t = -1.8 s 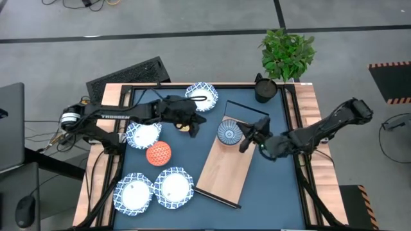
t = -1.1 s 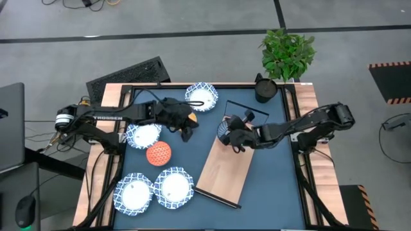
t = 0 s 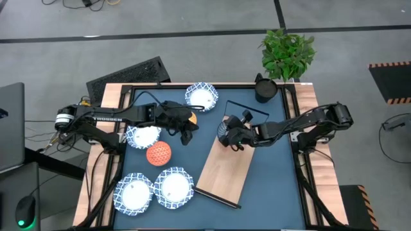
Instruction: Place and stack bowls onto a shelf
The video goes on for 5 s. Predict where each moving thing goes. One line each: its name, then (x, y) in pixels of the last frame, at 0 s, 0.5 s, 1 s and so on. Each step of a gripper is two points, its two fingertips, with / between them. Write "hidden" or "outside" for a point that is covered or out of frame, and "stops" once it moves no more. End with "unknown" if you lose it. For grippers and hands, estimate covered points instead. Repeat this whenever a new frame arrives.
robot's right gripper: (225, 121)/(225, 121) (221, 119)/(222, 118) (225, 118)/(225, 118) (225, 119)/(225, 119) (222, 123)/(222, 123) (231, 136)/(231, 136) stops

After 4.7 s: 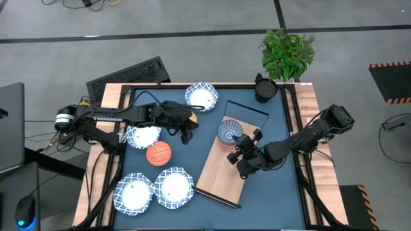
yellow patterned bowl: (185, 121) (185, 121) (185, 121) (185, 121) (185, 121) (185, 121) (184, 122) (184, 118) (188, 118) (193, 119) (199, 119)
robot's left gripper: (199, 126)/(199, 126) (190, 120)/(191, 121) (178, 110)/(182, 115) (178, 110)/(183, 114) (179, 111)/(184, 116) (178, 115)/(178, 115) (178, 116)/(178, 116) (179, 111)/(179, 111) (183, 113)/(183, 113) (190, 113)/(190, 113) (194, 114)/(194, 114)
robot's right gripper: (233, 137)/(233, 136) (230, 136)/(231, 135) (226, 130)/(227, 128) (236, 127)/(238, 124) (236, 130)/(238, 128) (236, 131)/(238, 128) (236, 127)/(238, 125) (235, 125)/(237, 124) (223, 120)/(225, 119) (219, 119)/(224, 116) (236, 132)/(243, 127)

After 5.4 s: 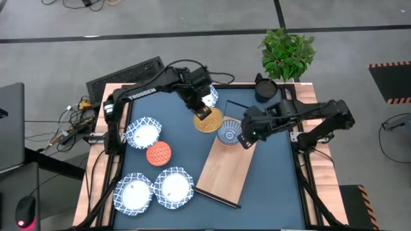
yellow patterned bowl: (208, 119) (221, 124) (225, 122) (228, 121) (229, 122) (229, 123) (229, 125) stops
robot's left gripper: (204, 112)/(204, 112) (213, 117)/(213, 117) (216, 115)/(216, 115) (220, 115)/(220, 115) (219, 119)/(219, 119) (219, 120)/(219, 120) (219, 121)/(219, 121) (219, 121)/(219, 121) (219, 122)/(219, 122) (221, 126)/(221, 126) (219, 122)/(219, 122)
robot's right gripper: (247, 136)/(254, 131) (258, 142)/(265, 137) (265, 147)/(272, 142) (267, 151)/(274, 146) (266, 151)/(273, 146) (266, 151)/(273, 146) (258, 128)/(266, 124) (244, 126)/(251, 122) (244, 132)/(250, 127) stops

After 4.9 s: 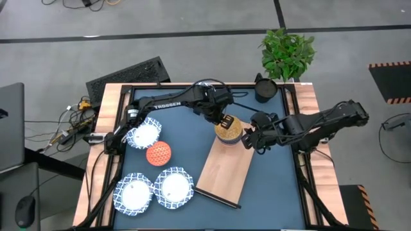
robot's right gripper: (244, 130)/(250, 125) (242, 131)/(248, 126) (240, 130)/(246, 125) (243, 134)/(249, 130) (242, 136)/(248, 132) stops

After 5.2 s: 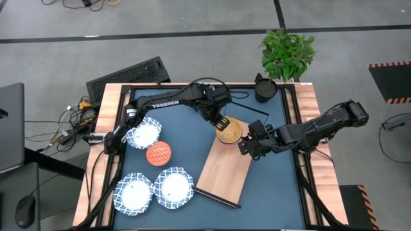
robot's left gripper: (216, 121)/(217, 122) (224, 119)/(224, 119) (225, 118)/(225, 118) (229, 121)/(229, 121) (228, 116)/(228, 116) (221, 120)/(221, 120) stops
robot's right gripper: (241, 138)/(247, 134) (241, 137)/(247, 134) (241, 137)/(248, 134) (241, 138)/(248, 135) (242, 138)/(248, 135) (241, 137)/(247, 134) (241, 135)/(247, 133) (241, 136)/(247, 133) (239, 138)/(246, 136) (242, 135)/(249, 132) (241, 129)/(248, 127)

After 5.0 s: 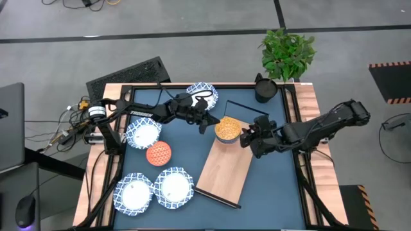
robot's right gripper: (241, 129)/(248, 127) (240, 131)/(247, 129) (239, 130)/(246, 127) (244, 131)/(251, 129) (241, 129)/(248, 127) (240, 129)/(247, 127) (239, 131)/(245, 129) (239, 129)/(246, 127) (237, 122)/(244, 119) stops

